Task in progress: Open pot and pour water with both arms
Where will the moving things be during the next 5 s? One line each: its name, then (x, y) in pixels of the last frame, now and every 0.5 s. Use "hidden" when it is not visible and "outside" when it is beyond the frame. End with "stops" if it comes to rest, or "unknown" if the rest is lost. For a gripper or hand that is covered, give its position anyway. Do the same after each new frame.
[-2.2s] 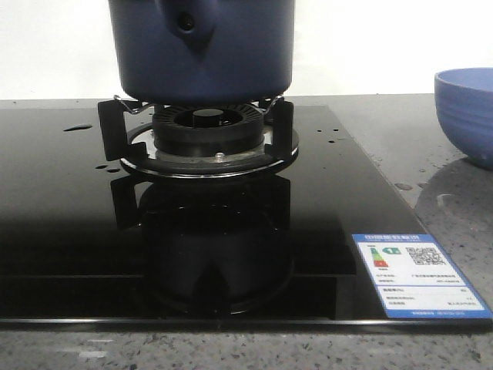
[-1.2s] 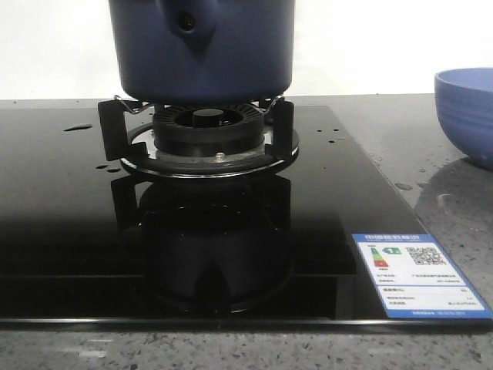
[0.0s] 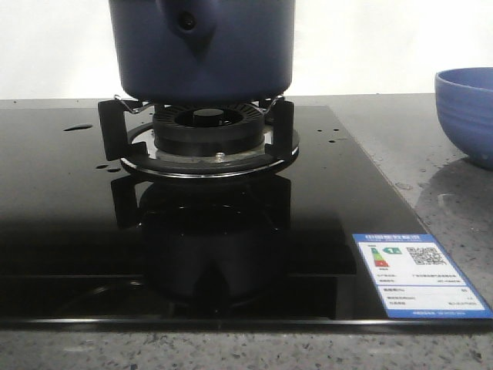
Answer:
light blue bowl: (470, 116) (469, 116) (462, 91) (451, 28) hidden hidden hidden hidden hidden hidden hidden

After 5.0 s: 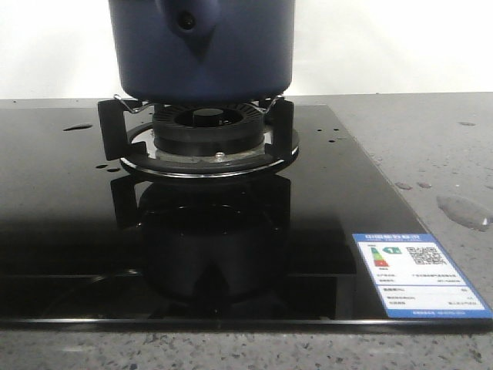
light blue bowl: hidden (433, 11) (450, 63) (461, 102) (461, 110) (461, 118) stops

